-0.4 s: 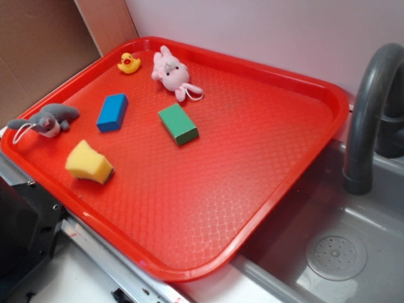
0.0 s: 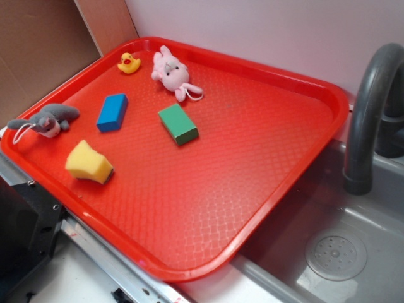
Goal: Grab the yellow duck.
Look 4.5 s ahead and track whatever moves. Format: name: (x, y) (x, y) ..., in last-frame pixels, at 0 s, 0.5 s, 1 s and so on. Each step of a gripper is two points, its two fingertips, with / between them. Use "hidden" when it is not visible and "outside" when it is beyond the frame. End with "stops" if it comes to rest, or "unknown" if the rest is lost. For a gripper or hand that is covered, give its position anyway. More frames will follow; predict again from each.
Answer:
yellow rubber duck: (129, 64) (129, 64) (129, 64) (129, 64) (129, 64) (129, 63) (133, 62) (125, 54) (103, 14) hidden
robot's right gripper: outside outside outside (89, 27)/(133, 16) (107, 43)/(147, 36) (103, 51)/(141, 43) (124, 68)/(156, 61) (117, 58)/(143, 58) (98, 15)/(124, 22) outside

